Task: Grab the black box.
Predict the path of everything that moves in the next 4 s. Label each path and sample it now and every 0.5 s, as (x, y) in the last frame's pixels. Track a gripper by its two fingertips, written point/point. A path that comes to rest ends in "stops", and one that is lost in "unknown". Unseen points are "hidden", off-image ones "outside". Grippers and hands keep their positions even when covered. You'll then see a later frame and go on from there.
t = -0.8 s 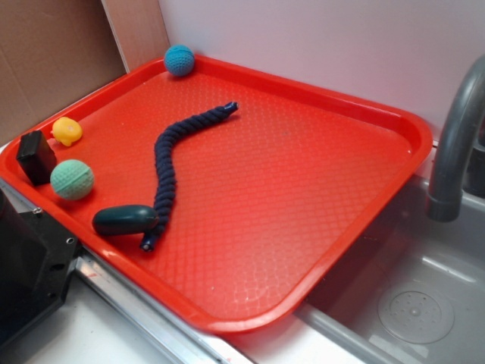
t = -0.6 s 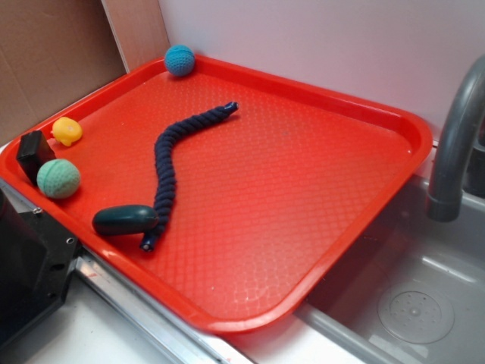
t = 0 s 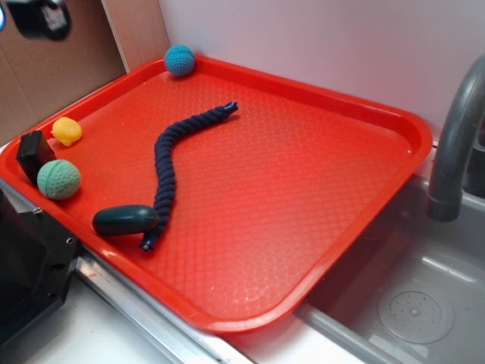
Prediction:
light green ball: (59, 180) (58, 180) (58, 180) (58, 180) (61, 180) (64, 181) (68, 182) (71, 182) (72, 182)
robot's right gripper: outside/(53, 30) outside/(54, 88) outside/(33, 118) (7, 135)/(59, 130) (35, 158)/(77, 158) (38, 100)/(70, 101) outside outside outside

